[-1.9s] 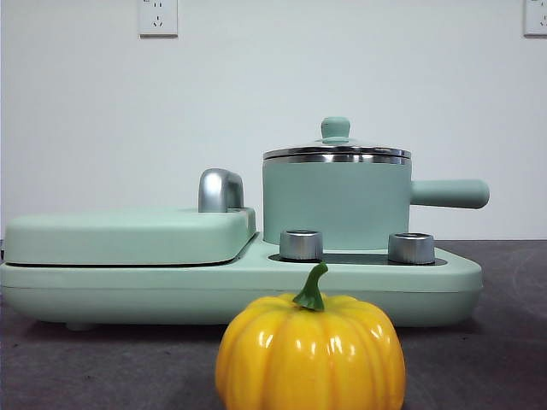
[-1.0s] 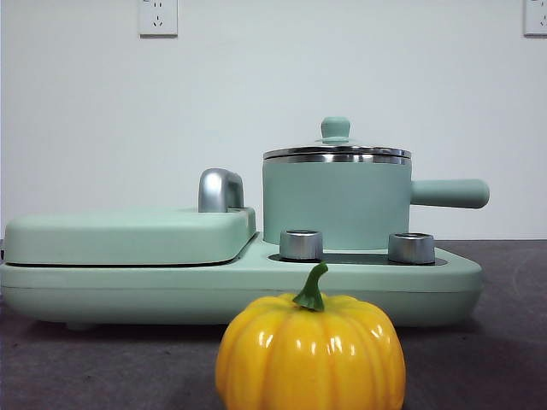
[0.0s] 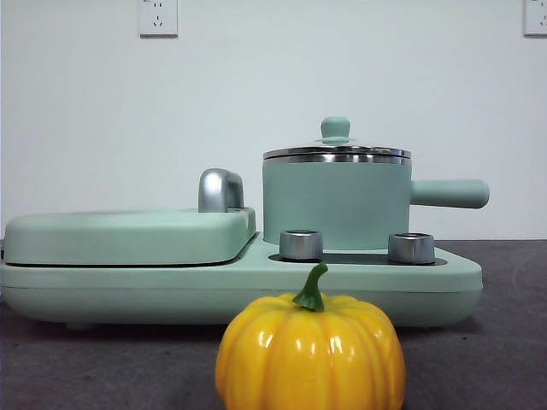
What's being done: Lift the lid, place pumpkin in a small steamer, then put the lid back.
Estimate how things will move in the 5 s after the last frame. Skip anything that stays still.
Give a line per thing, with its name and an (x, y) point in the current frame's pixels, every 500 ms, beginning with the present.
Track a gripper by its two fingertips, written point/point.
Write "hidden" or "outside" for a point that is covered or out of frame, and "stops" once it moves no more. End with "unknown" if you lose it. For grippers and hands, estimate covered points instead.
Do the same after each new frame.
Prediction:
glass lid with green knob: (337, 143) (337, 143) (337, 143) (337, 143) (337, 143) (337, 143) (337, 143) (337, 139) (327, 102) (225, 63) (176, 66)
left gripper: outside (93, 34)/(120, 0) (164, 27)/(202, 0) (258, 49)/(307, 12) (305, 99)/(357, 75) (323, 131)/(373, 116) (327, 138)/(364, 129) (329, 133)/(355, 130) (319, 91)/(347, 85) (222, 50)/(248, 47) (174, 55)/(199, 51)
right gripper: outside outside outside outside outside outside outside outside outside (415, 2)/(470, 48) (266, 102)/(371, 166)

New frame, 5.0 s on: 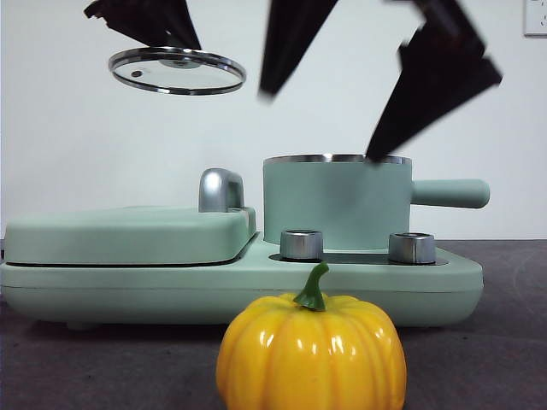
glass lid with green knob: (177, 66) (160, 70) (159, 70) (159, 70) (156, 70) (147, 72) (142, 73) stops
yellow pumpkin: (310, 357) (310, 357) (310, 357) (313, 357) (308, 321) (316, 147) (330, 97) (335, 152) (332, 188) hidden hidden
left gripper: (174, 55)/(200, 51) (160, 58)/(185, 56) (158, 59)/(184, 56) (158, 59)/(184, 56) (156, 59)/(181, 56) (145, 61)/(171, 58) (140, 61)/(166, 59) stops
right gripper: (267, 94)/(371, 161) (244, 272)/(371, 281) (234, 380)/(366, 354) (245, 408)/(366, 378) (240, 363)/(357, 329) (263, 168)/(357, 171) (289, 107)/(365, 119) (301, 164)/(368, 166) (300, 201)/(366, 200) (302, 212)/(369, 209) (297, 214)/(371, 211)

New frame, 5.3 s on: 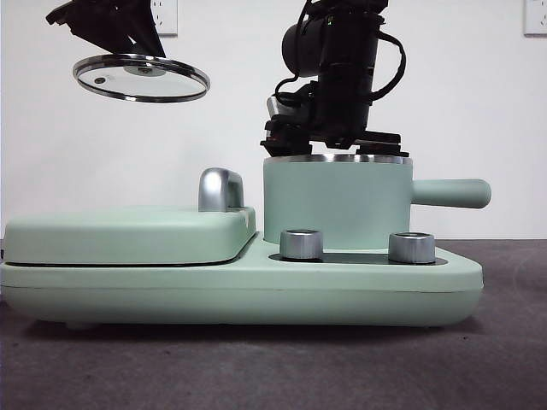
glass lid with green knob: (142, 73) (142, 73) (147, 72) (179, 67) (232, 55) (287, 59) (325, 96) (337, 139) (334, 141) (338, 143) (338, 143)
left gripper: (140, 61)/(166, 59) (140, 61)/(166, 59) (145, 60)/(171, 57) (175, 53)/(202, 49) (226, 38)/(254, 32) (280, 42)/(308, 35) (316, 85)/(345, 78) (329, 134)/(357, 129) (326, 137)/(354, 132) (330, 138)/(358, 134) (321, 127)/(355, 117)
right gripper: (294, 215)/(373, 213) (299, 199)/(373, 203) (325, 99)/(397, 111) (396, 4)/(469, 21) (462, 0)/(523, 3) outside outside outside outside outside outside

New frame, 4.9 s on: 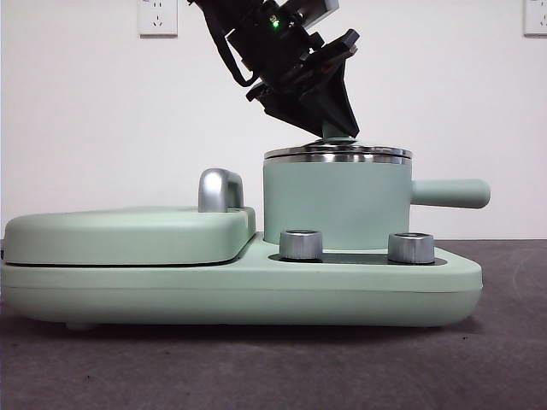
left gripper: (330, 139)/(357, 135) (285, 80)/(347, 47) outside outside outside outside outside outside outside outside outside

